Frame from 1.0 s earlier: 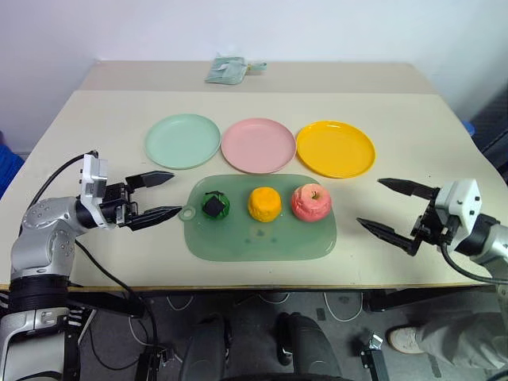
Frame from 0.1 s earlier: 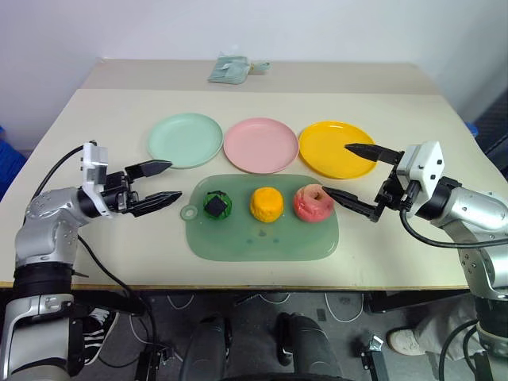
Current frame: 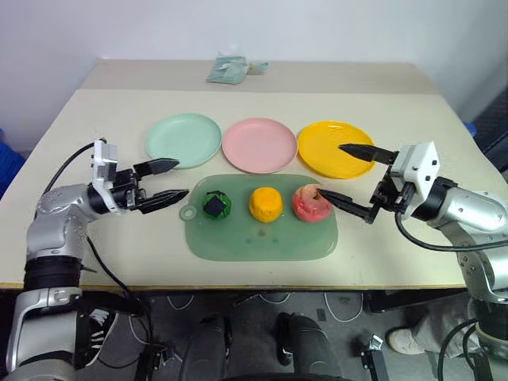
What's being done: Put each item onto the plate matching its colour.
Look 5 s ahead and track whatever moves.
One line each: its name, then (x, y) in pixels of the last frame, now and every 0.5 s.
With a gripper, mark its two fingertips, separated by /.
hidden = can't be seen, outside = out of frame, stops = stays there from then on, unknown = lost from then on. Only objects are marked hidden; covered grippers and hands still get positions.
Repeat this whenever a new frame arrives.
green round item with black top: (216, 205) (216, 205) (221, 210) (206, 188) (190, 166) (178, 148) (176, 149) stops
yellow round item: (265, 204) (265, 204) (265, 204) (265, 204) (265, 204) (265, 204) (264, 204) (263, 204) (260, 205) (257, 206) (280, 126)
left gripper: (179, 162)/(190, 191) (220, 178)/(227, 206) (240, 196)/(244, 217) (208, 159)/(222, 175) (176, 123)/(201, 132) (167, 83)/(196, 94) (178, 115)/(198, 133) (188, 147)/(199, 172) (192, 174)/(197, 205) (190, 179)/(196, 212) (189, 153)/(202, 183)
right gripper: (338, 146)/(317, 189) (314, 175)/(300, 217) (316, 173)/(302, 216) (316, 155)/(298, 196) (317, 137)/(294, 177) (317, 125)/(291, 164) (293, 141)/(271, 179) (269, 157)/(251, 195) (249, 171)/(234, 208) (260, 188)/(245, 216) (286, 113)/(268, 133)

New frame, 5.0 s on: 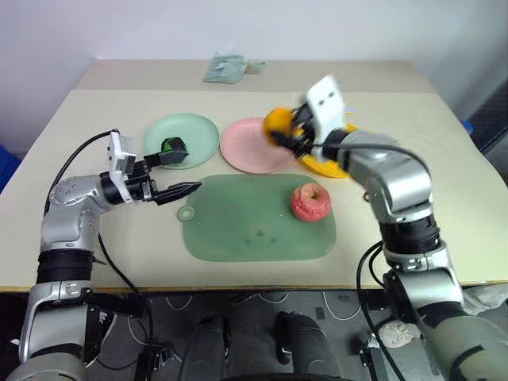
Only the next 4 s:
yellow round item: (280, 126) (333, 144) (337, 145) hidden hidden hidden hidden hidden (338, 147)
pink apple: (310, 202) (306, 202) (306, 202) (297, 180) (286, 152) (275, 125) (269, 133) (260, 137) (253, 140)
left gripper: (189, 153)/(202, 183) (198, 155)/(213, 183) (200, 164)/(213, 194) (195, 158)/(208, 185) (185, 145)/(203, 167) (175, 132)/(199, 149) (188, 145)/(206, 167) (200, 151)/(211, 177) (209, 156)/(215, 185)
right gripper: (286, 113)/(268, 133) (329, 123)/(313, 137) (307, 149)/(289, 180) (299, 143)/(281, 173) (290, 125)/(271, 152) (281, 107)/(260, 132) (306, 136)/(288, 163) (336, 161)/(318, 194) (360, 181)/(341, 220)

